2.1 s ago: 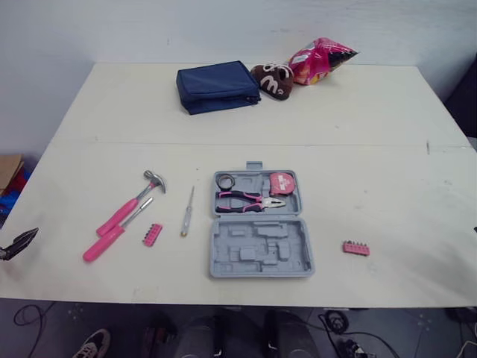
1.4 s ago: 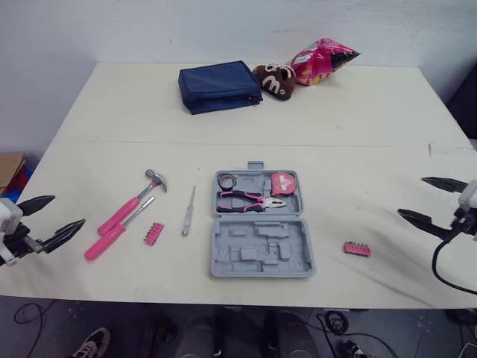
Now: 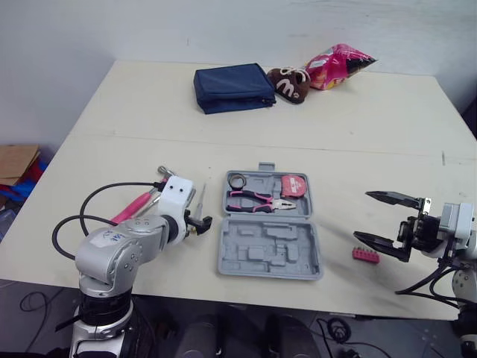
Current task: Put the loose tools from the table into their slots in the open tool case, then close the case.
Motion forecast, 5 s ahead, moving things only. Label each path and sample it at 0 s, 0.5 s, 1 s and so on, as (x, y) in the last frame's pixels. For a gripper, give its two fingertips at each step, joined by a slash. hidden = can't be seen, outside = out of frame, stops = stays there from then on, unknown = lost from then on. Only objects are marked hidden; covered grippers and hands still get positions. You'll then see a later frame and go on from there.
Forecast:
clear tester screwdriver: (200, 209) (189, 206) (209, 213) (238, 221) (261, 228) (261, 225) stops
left gripper: (179, 207)/(212, 219) (174, 210)/(191, 216) (195, 214)/(205, 220) (223, 218)/(229, 225) (246, 221)/(247, 229) (246, 219)/(247, 228) (247, 218)/(247, 226) (247, 215)/(249, 226) (252, 206)/(255, 223) (261, 200)/(262, 205) (262, 217)/(265, 221)
right gripper: (365, 193)/(353, 233) (363, 192)/(351, 234) (364, 193)/(351, 234) (366, 195)/(351, 235) (368, 196)/(352, 235) (367, 196)/(351, 235) (366, 197)/(350, 236) (366, 201)/(350, 239) (365, 206)/(350, 244) stops

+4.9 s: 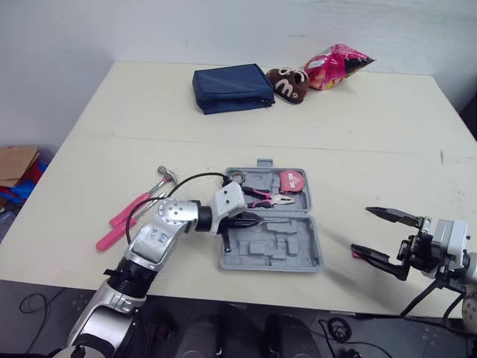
clear tester screwdriver: (260, 222) (262, 222) (262, 222) (259, 224) (258, 224) (257, 223) (255, 223) (253, 223) (252, 223) stops
pink-handled hammer: (145, 198) (146, 198) (146, 199) (144, 201) (143, 201) (143, 200) (140, 201) (137, 202) (135, 202) (133, 203) (131, 204)
pink bit holder: hidden hidden hidden hidden hidden (161, 231) (159, 232) (156, 233) (155, 234) (152, 235) (151, 235)
pink bit holder: (365, 254) (366, 255) (365, 255) (363, 254) (364, 255) (365, 255) (362, 253) (360, 252) (359, 251) (357, 248) (355, 247)
gray tool case: (269, 219) (271, 219) (270, 220) (267, 221) (267, 221) (268, 220) (266, 220) (263, 219) (262, 219) stops
left gripper: (262, 217)/(265, 221) (263, 218)/(265, 222) (256, 221)/(258, 224) (245, 224)/(247, 228) (198, 212)/(203, 220) (137, 196)/(146, 209) (108, 200)/(126, 215) (79, 204)/(106, 220) (80, 202)/(108, 218) (102, 198)/(125, 216) (112, 199)/(131, 215)
right gripper: (365, 208)/(350, 245) (367, 209)/(351, 245) (370, 208)/(353, 244) (374, 206)/(356, 243) (403, 209)/(383, 245) (436, 212)/(413, 248) (412, 206)/(392, 244) (388, 200)/(371, 240) (365, 197)/(352, 239) (349, 197)/(338, 242) (332, 198)/(326, 250)

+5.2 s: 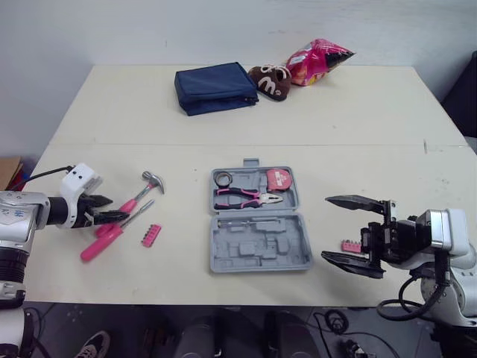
pink-handled hammer: (131, 204) (124, 197) (170, 184) (259, 231) (262, 235) (261, 234) (261, 233) (261, 233) (261, 234) (261, 237) (260, 240)
pink bit holder: (151, 236) (150, 235) (152, 234) (151, 234) hidden hidden hidden hidden hidden hidden (160, 239)
left gripper: (113, 201)/(130, 215) (114, 201)/(122, 208) (156, 186)/(162, 199) (244, 223)/(248, 239) (249, 225)/(252, 243) (250, 221)/(254, 243) (252, 217)/(258, 242) (263, 221)/(268, 235) (271, 229)/(274, 233) (271, 233)/(274, 237) (272, 235)/(274, 239)
right gripper: (325, 198)/(321, 254) (332, 195)/(326, 245) (346, 199)/(337, 245) (361, 205)/(351, 247) (361, 213)/(349, 257) (361, 216)/(349, 259) (361, 218)/(348, 261) (361, 218)/(348, 261) (361, 218)/(347, 260) (363, 217)/(348, 258) (365, 216)/(349, 256)

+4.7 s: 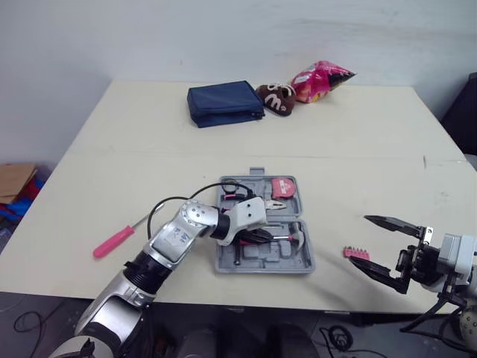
pink bit holder: hidden (160, 239) (155, 239) (151, 238) (148, 240) (150, 238) (152, 237) (154, 235) (158, 234) (161, 227) (177, 225)
left gripper: (271, 234)/(274, 239) (273, 236)/(275, 239) (151, 214)/(168, 227) (30, 192)/(61, 214) (33, 200)/(65, 220) (68, 211)/(101, 228) (104, 223)/(138, 237) (139, 234)/(174, 245) (149, 232)/(170, 239) (157, 224)/(168, 230) (175, 221)/(183, 230)
right gripper: (364, 216)/(348, 257) (365, 216)/(350, 256) (420, 223)/(402, 261) (476, 231)/(454, 267) (438, 210)/(414, 242) (403, 206)/(385, 241) (368, 201)/(356, 240) (332, 197)/(326, 239) (329, 200)/(324, 244) (329, 202)/(325, 246) (335, 205)/(329, 249)

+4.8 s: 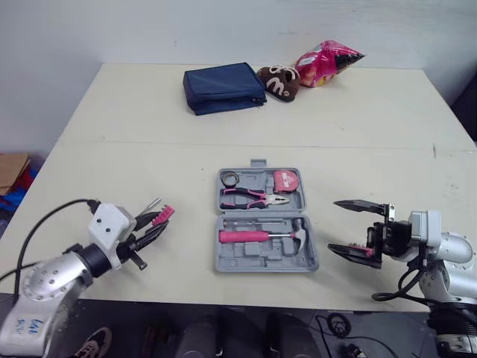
pink bit holder: (162, 216) (200, 238) (224, 250) (229, 249) (232, 246) stops
left gripper: (160, 213)/(169, 221) (198, 232)/(203, 244) (222, 242)/(224, 257) (227, 242)/(229, 256) (232, 238)/(234, 257) (234, 227)/(238, 254) (233, 212)/(233, 236) (230, 214)/(230, 235) (228, 217)/(227, 234) (198, 201)/(204, 223) (60, 211)/(85, 233)
right gripper: (333, 202)/(327, 246) (338, 210)/(332, 253) (340, 217)/(334, 260) (339, 218)/(333, 262) (338, 218)/(332, 262) (337, 219)/(331, 263) (337, 221)/(333, 266) (347, 218)/(341, 262) (357, 215)/(349, 258) (385, 213)/(372, 252) (463, 230)/(456, 268)

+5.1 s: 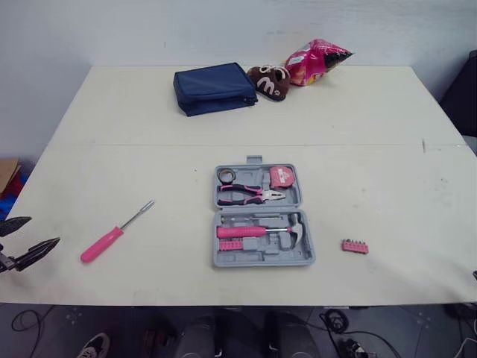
pink bit holder: (355, 246) (350, 243) (351, 244) (352, 245) (353, 245) (350, 244) (329, 243) (305, 242) (280, 241) (271, 240) (266, 246)
left gripper: (32, 218)/(60, 238) (91, 199)/(113, 230) (178, 208)/(185, 254) (200, 213)/(203, 262) (202, 214)/(204, 265) (205, 218)/(205, 270) (205, 222)/(205, 273) (203, 226)/(205, 276) (202, 230)/(204, 278) (201, 233)/(204, 281) (200, 235)/(202, 282)
right gripper: (476, 235)/(473, 273) (420, 225)/(405, 257) (360, 223)/(355, 254) (351, 225)/(348, 257) (352, 229)/(349, 260) (349, 236)/(347, 253) (328, 237)/(327, 251) (304, 235)/(302, 250) (279, 233)/(278, 249) (270, 232)/(270, 248) (265, 237)/(265, 253)

